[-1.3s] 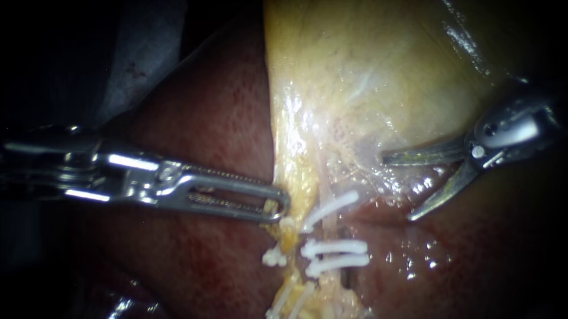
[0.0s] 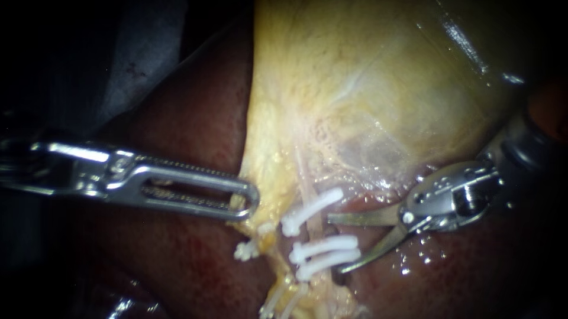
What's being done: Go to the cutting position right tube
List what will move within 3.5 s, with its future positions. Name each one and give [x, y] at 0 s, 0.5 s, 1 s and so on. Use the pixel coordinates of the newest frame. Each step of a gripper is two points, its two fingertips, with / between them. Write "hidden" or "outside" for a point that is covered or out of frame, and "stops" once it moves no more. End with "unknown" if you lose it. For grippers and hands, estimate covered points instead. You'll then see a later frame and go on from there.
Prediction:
right gripper: [328, 218]/[338, 271] [320, 217]/[319, 267] [312, 217]/[300, 264] [307, 218]/[288, 260] [305, 222]/[287, 258] stops

